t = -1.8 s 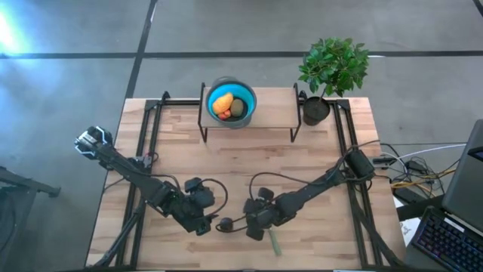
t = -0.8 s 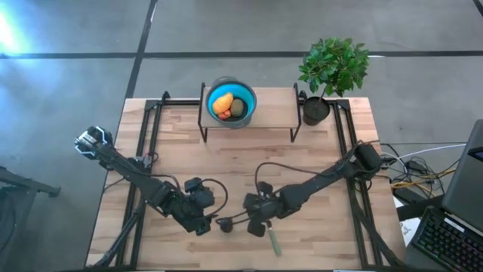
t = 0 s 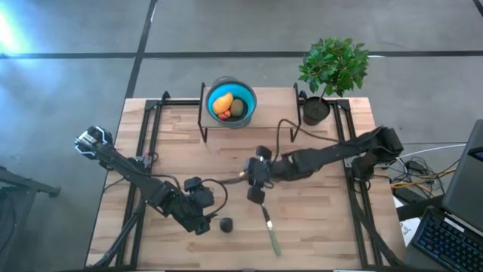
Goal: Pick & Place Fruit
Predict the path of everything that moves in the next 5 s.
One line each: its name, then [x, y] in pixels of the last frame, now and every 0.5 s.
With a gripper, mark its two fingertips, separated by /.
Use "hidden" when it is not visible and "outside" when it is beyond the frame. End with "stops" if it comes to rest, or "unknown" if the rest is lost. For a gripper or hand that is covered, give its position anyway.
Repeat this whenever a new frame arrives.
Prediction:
small orange fruit: [242, 175] [244, 149] [239, 129] [240, 103] [242, 102] hidden [244, 111] stops
robot's left gripper: [213, 198]/[217, 215] [211, 198]/[216, 214] [212, 197]/[216, 213] [212, 195]/[217, 211] [212, 194]/[217, 210] [213, 193]/[218, 209] [213, 193]/[218, 209] [213, 195]/[219, 211] [221, 201]/[225, 218] [222, 210]/[223, 228] [224, 210]/[226, 231]
robot's right gripper: [242, 178]/[243, 174] [243, 153]/[245, 149] [238, 132]/[239, 129] [238, 105]/[240, 103] [240, 102]/[242, 100] [241, 105]/[245, 100] [241, 102]/[248, 95] [255, 104]/[260, 97] [269, 115]/[273, 109] [278, 129]/[280, 123] [278, 134]/[280, 127]

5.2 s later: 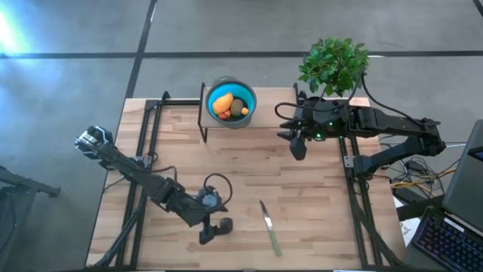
robot's left gripper: [227, 211]/[228, 233] [232, 199]/[237, 221] [231, 197]/[239, 216] [227, 207]/[239, 221] [221, 208]/[235, 220] [219, 208]/[234, 219] [221, 212]/[235, 224] [220, 215]/[236, 226] [219, 217]/[234, 228] stops

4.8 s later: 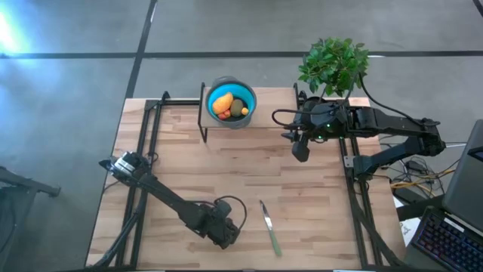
dark avocado: hidden hidden hidden hidden hidden [238, 189] [237, 166] [237, 145] [236, 119] [229, 106] [228, 107]
robot's left gripper: [219, 219]/[234, 230] [219, 219]/[234, 231] [220, 221]/[232, 229] [222, 221]/[230, 229] [229, 210]/[236, 219] [235, 185]/[242, 195] [235, 161]/[241, 171] [235, 141]/[241, 151] [234, 115]/[241, 124] [224, 98]/[234, 105] [222, 96]/[232, 103]
robot's right gripper: [282, 135]/[284, 129] [282, 136]/[284, 129] [282, 134]/[283, 130] [282, 133]/[283, 131] [283, 139]/[283, 138] [284, 154]/[285, 152] [286, 163]/[286, 161] [288, 167]/[288, 167] stops

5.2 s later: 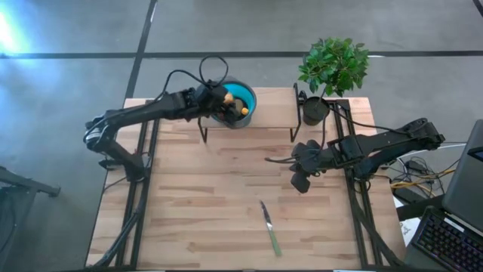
robot's left gripper: [224, 99]/[234, 106] [225, 101]/[235, 108] [226, 88]/[237, 96] [229, 96]/[238, 105] [233, 128]/[239, 140] [222, 157]/[227, 169] [214, 167]/[220, 179] stops
robot's right gripper: [290, 169]/[290, 169] [290, 169]/[290, 169] [290, 168]/[290, 168] [290, 173]/[290, 173] [285, 192]/[285, 192] [277, 209]/[277, 209] [277, 225]/[277, 225] [278, 237]/[278, 237] [279, 240]/[280, 240] [275, 245]/[281, 240] [271, 240]/[279, 235]

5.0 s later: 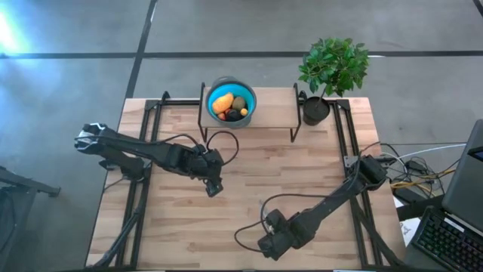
robot's left gripper: [216, 166]/[222, 178] [216, 166]/[222, 178] [216, 165]/[222, 177] [216, 165]/[222, 178] [216, 165]/[222, 178] [216, 165]/[222, 178] [215, 170]/[221, 183] [225, 194]/[227, 208] [230, 199]/[227, 214] [243, 203]/[239, 217] [251, 207]/[246, 220]
robot's right gripper: [271, 240]/[279, 235] [269, 238]/[274, 234] [268, 238]/[274, 234] [272, 234]/[278, 231] [280, 230]/[284, 227] [283, 231]/[285, 229] [283, 230]/[284, 228] [282, 229]/[283, 228] stops

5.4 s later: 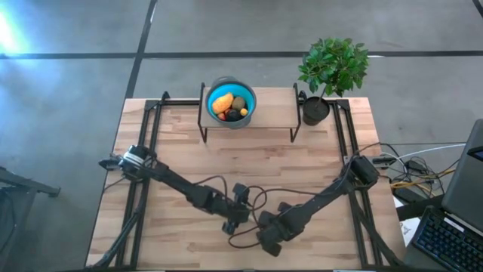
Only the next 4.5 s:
green-handled knife: [266, 228] [264, 226] [262, 225] [262, 224] [260, 222] [259, 221] [259, 221] hidden hidden hidden
robot's left gripper: [252, 205]/[247, 217] [249, 206]/[246, 214] [246, 211]/[245, 213] [244, 214]/[244, 214] [243, 215]/[243, 215] [242, 215]/[242, 215] [242, 215]/[242, 215] [243, 211]/[242, 215] [239, 206]/[237, 216] [235, 198]/[234, 208]
robot's right gripper: [273, 232]/[274, 229] [269, 231]/[270, 228] [266, 232]/[267, 229] [265, 232]/[267, 229] [265, 231]/[267, 226] [272, 226]/[273, 223] [272, 226]/[273, 225] [273, 227]/[273, 227] [275, 229]/[275, 229] [280, 224]/[281, 223]

